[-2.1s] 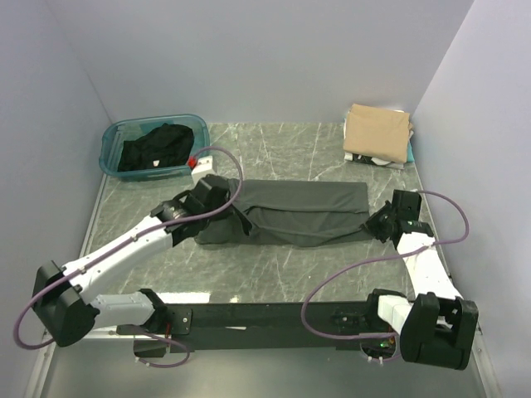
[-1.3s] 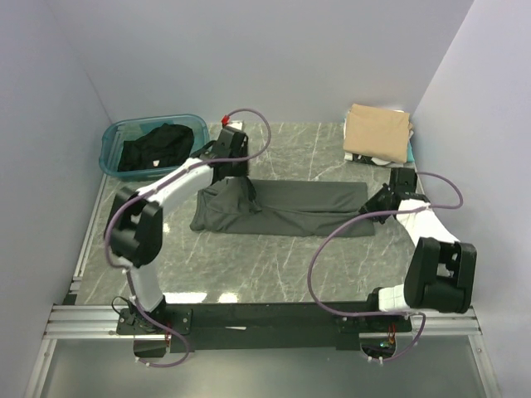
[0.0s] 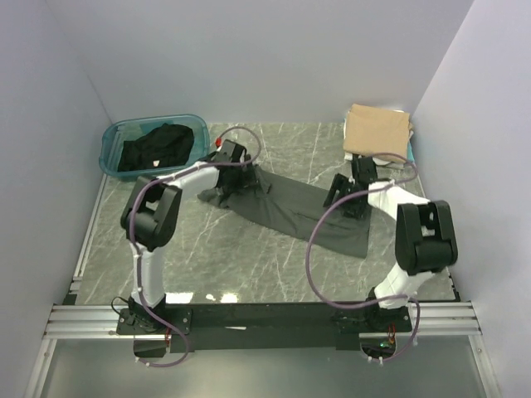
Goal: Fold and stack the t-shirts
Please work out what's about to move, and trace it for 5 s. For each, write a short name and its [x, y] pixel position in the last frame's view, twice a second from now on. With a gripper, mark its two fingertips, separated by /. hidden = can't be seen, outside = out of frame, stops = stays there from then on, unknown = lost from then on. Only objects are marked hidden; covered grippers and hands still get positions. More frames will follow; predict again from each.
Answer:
dark gray t-shirt: [290, 209] [284, 218] [280, 223] [280, 223] [278, 222] [277, 221] stops
robot's left gripper: [231, 193]/[255, 186] [246, 166]/[269, 164] [255, 170]/[277, 170] [242, 164]/[263, 158] [242, 159]/[263, 153] [245, 157]/[265, 151] [248, 150]/[268, 145] [260, 147]/[286, 146] [235, 283]/[261, 284] [244, 295]/[256, 295] [254, 294]/[254, 294]
robot's right gripper: [324, 206]/[343, 215] [279, 268]/[299, 270] [262, 250]/[283, 250] [261, 174]/[280, 177] [253, 160]/[267, 167] [262, 177]/[277, 184] [275, 161]/[293, 166] [303, 206]/[323, 211] [302, 263]/[322, 266] [305, 274]/[322, 278] [308, 283]/[317, 285]

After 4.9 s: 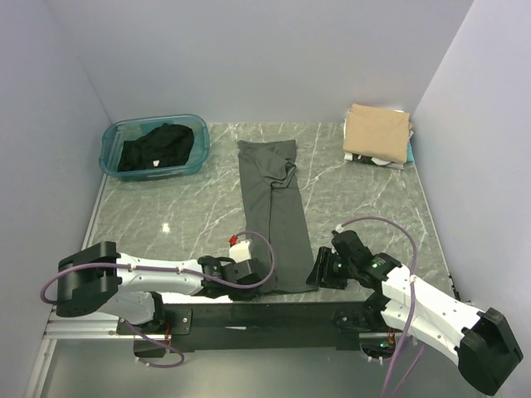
dark gray t-shirt: [276, 218] [276, 218] [272, 206] [272, 194] [271, 189] stops
robot's left gripper: [254, 294]/[254, 294] [256, 292]/[256, 292] [262, 257]/[262, 257] [254, 208]/[254, 208] [249, 192]/[249, 192] [250, 186]/[250, 186] [239, 187]/[262, 181] [229, 205]/[253, 198] [215, 230]/[239, 222] [218, 232]/[240, 224] [235, 227]/[249, 221]
robot's right gripper: [307, 282]/[319, 285] [312, 286]/[312, 286] [301, 246]/[301, 246] [297, 203]/[297, 203] [297, 187]/[297, 187] [293, 181]/[293, 181] [288, 177]/[300, 181] [283, 194]/[297, 198] [258, 186]/[273, 188] [263, 163]/[279, 166] [302, 204]/[317, 208]

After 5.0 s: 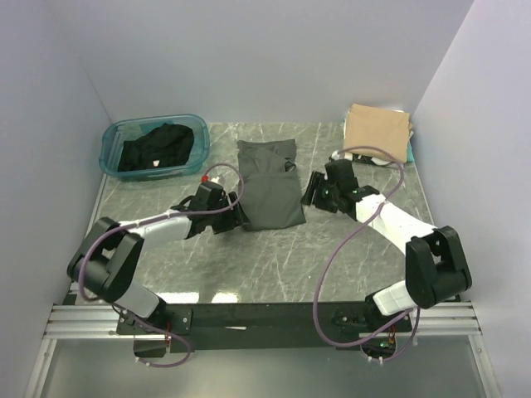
dark gray t-shirt: [271, 186] [271, 186] [271, 186] [274, 199] [275, 229] [278, 225] [279, 218] [277, 214] [275, 209] stops
robot's left gripper: [233, 227]/[249, 221] [243, 227]/[249, 225] [248, 226]/[248, 226] [249, 237]/[249, 237] [247, 277]/[247, 277] [249, 248]/[249, 248] [244, 211]/[244, 211] [240, 200]/[240, 200] [239, 186]/[239, 186] [231, 187]/[245, 179] [238, 199]/[255, 191]
robot's right gripper: [302, 201]/[316, 205] [299, 213]/[309, 216] [298, 219]/[303, 221] [303, 235]/[303, 235] [315, 262]/[315, 262] [321, 234]/[321, 234] [316, 202]/[316, 202] [308, 187]/[308, 187] [302, 176]/[302, 176] [294, 168]/[307, 172] [304, 184]/[319, 188]

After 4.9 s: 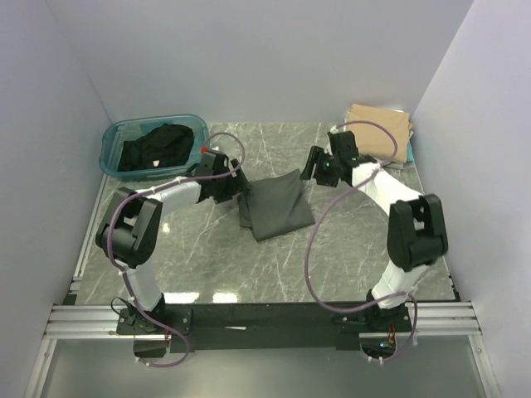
dark gray t-shirt: [276, 206] [276, 206] [275, 206] [274, 207] [273, 208] [274, 208] [276, 208] [276, 209] [275, 209] [276, 206] [286, 195]
robot's left gripper: [232, 197]/[251, 188] [241, 202]/[251, 197] [243, 206]/[243, 206] [239, 205]/[239, 205] [233, 206]/[245, 199] [239, 218]/[245, 215] [254, 210]/[254, 210] [252, 222]/[252, 222] [247, 219]/[248, 219] [235, 221]/[246, 215] [224, 220]/[246, 209]
robot's right gripper: [301, 177]/[317, 182] [307, 197]/[322, 202] [303, 207]/[314, 210] [304, 222]/[304, 222] [303, 207]/[311, 209] [295, 197]/[308, 200] [295, 202]/[307, 205] [295, 204]/[307, 207] [290, 206]/[303, 207] [293, 209]/[293, 209] [304, 188]/[304, 188]

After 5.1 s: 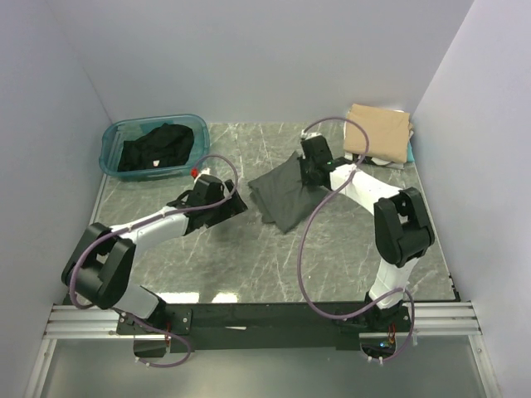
dark gray t-shirt: [288, 192] [329, 153] [342, 135] [359, 126] [367, 127] [370, 132] [372, 134] stops
robot's left gripper: [223, 218]/[246, 208] [216, 214]/[239, 203] [210, 213]/[234, 202] [208, 213]/[232, 201] [209, 213]/[232, 202] [207, 214]/[231, 203] [206, 213]/[230, 201] [202, 206]/[226, 193] [200, 209]/[224, 196] [198, 211]/[222, 199] [191, 209]/[215, 195]
robot's right gripper: [308, 181]/[308, 181] [340, 134]/[340, 134] [350, 118]/[350, 118] [370, 106]/[370, 106] [384, 103]/[384, 103] [396, 118]/[396, 118] [398, 126]/[417, 131] [383, 110]/[406, 118] [368, 121]/[388, 128] [377, 122]/[391, 134] [371, 108]/[387, 119]

